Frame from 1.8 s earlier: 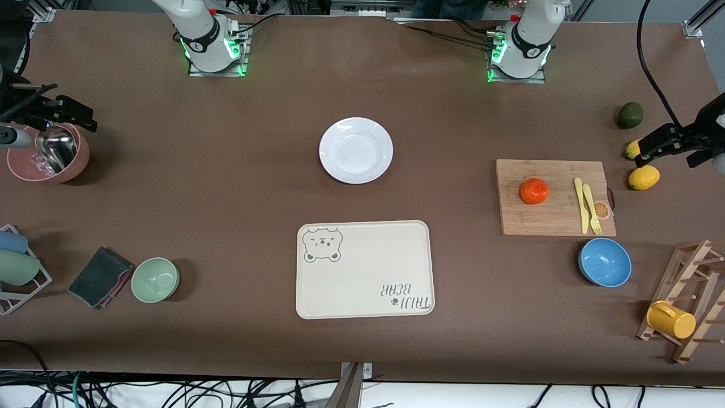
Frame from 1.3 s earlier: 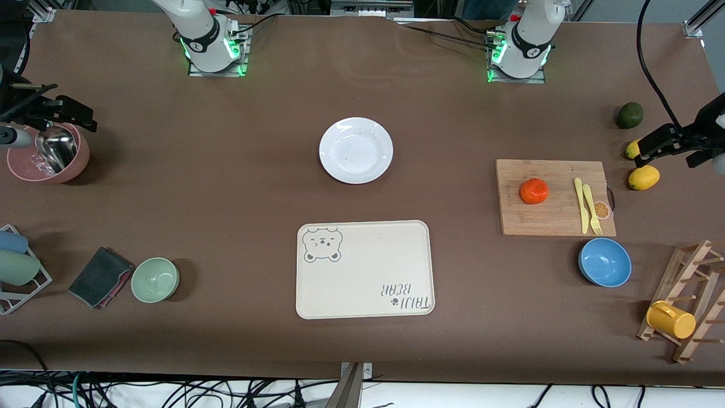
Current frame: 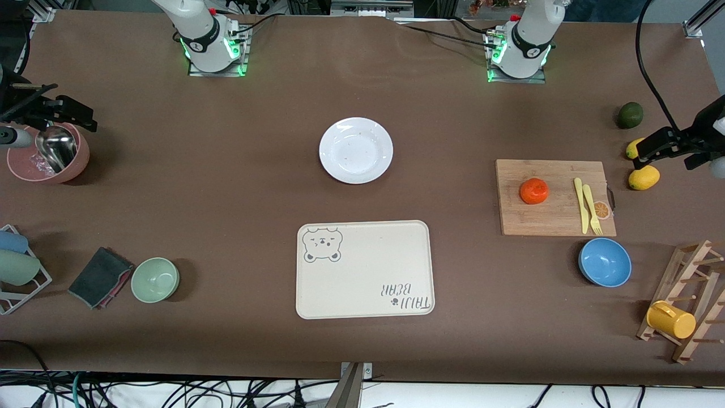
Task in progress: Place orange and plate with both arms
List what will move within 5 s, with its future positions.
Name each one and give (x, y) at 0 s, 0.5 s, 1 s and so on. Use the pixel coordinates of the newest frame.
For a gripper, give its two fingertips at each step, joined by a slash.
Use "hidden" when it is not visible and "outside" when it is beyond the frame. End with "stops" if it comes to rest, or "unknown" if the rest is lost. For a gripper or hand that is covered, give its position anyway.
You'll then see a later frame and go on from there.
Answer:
robot's left gripper: (637, 164)/(685, 165) (638, 165)/(686, 165) (638, 165)/(685, 165) (637, 165)/(685, 165) (637, 165)/(685, 165) (637, 165)/(685, 165) (622, 170)/(669, 171) (594, 184)/(636, 188) (566, 191)/(604, 197) (537, 192)/(570, 199) (530, 188)/(561, 194)

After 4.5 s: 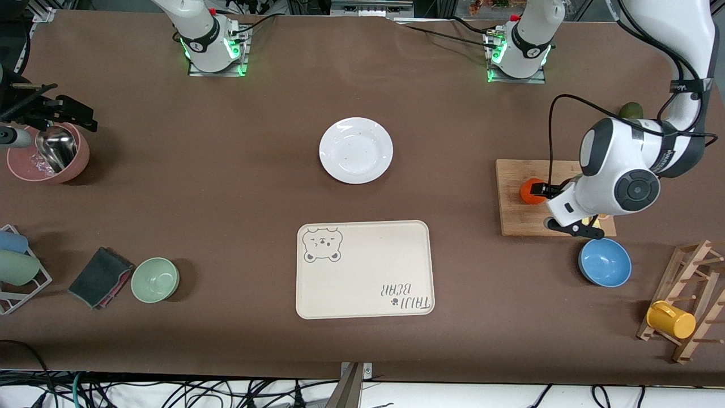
orange: (534, 190) (534, 190) (534, 190) (534, 190) (534, 190) (533, 191) (529, 196) (479, 183) (437, 169) hidden (357, 144)
robot's left gripper: (537, 192)/(570, 199) (530, 188)/(561, 194) (527, 185)/(555, 190) (523, 186)/(552, 191) (522, 187)/(549, 192) (522, 190)/(544, 193) (520, 194)/(542, 198) (466, 184)/(488, 186) (402, 160)/(425, 158) (354, 139)/(375, 135) (346, 143)/(367, 138)

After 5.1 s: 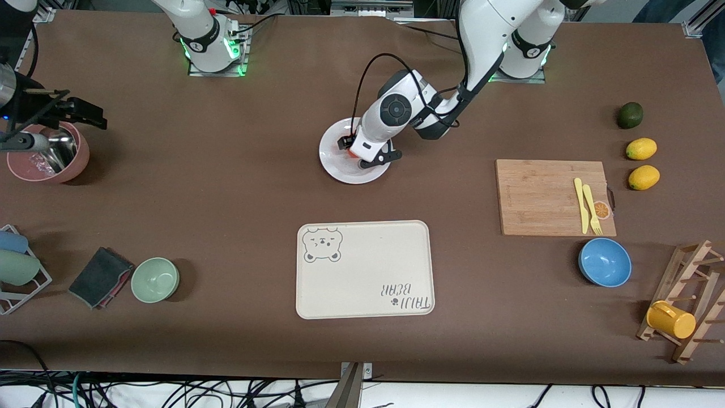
orange: (357, 144) (357, 144) (357, 144) (357, 144) (357, 144) (357, 144) (357, 144) (357, 144) (357, 144) (355, 143) (355, 176)
white plate: (356, 150) (356, 150) (356, 150) (356, 150) (356, 150) (356, 150) (356, 150) (356, 150) (356, 150) (354, 152) (352, 185)
robot's left gripper: (345, 145)/(368, 139) (352, 157)/(380, 146) (439, 189)/(472, 181) (525, 217)/(560, 211) (589, 218)/(627, 209) (624, 202)/(662, 194) (596, 179)/(639, 173) (608, 170)/(654, 168) (621, 175)/(668, 176) (611, 177)/(658, 179) (612, 171)/(659, 174)
robot's right gripper: (60, 125)/(104, 125) (98, 127)/(135, 124) (153, 119)/(178, 107) (209, 130)/(225, 118) (276, 149)/(290, 137) (307, 146)/(322, 134) (317, 152)/(328, 140) (321, 153)/(330, 143) (328, 150)/(331, 146) (329, 149)/(330, 149) (304, 170)/(304, 170)

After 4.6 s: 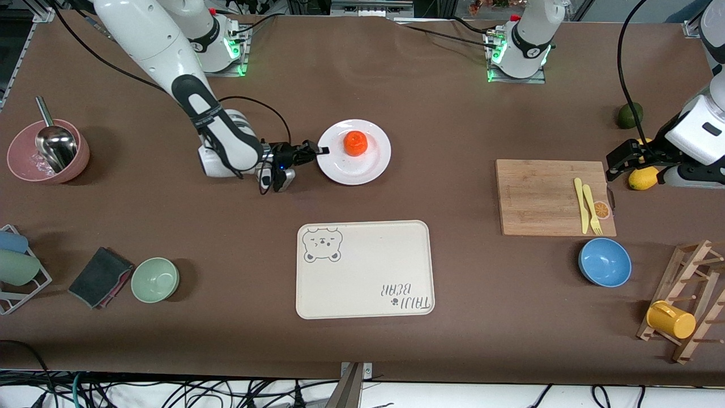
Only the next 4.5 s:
orange: (355, 143) (355, 181) (355, 220) (356, 251) (364, 256) stops
white plate: (353, 152) (352, 191) (350, 230) (350, 262) (358, 266) stops
robot's left gripper: (610, 176)/(657, 179) (612, 171)/(660, 174) (612, 166)/(660, 169) (614, 166)/(661, 169) stops
robot's right gripper: (327, 151)/(328, 150) (303, 175)/(304, 175) (308, 227)/(309, 226) (327, 249)/(328, 249) (324, 251)/(333, 250) (274, 240)/(301, 230) (177, 212)/(216, 199) (67, 176)/(117, 165) (76, 141)/(120, 137) (65, 130)/(111, 127)

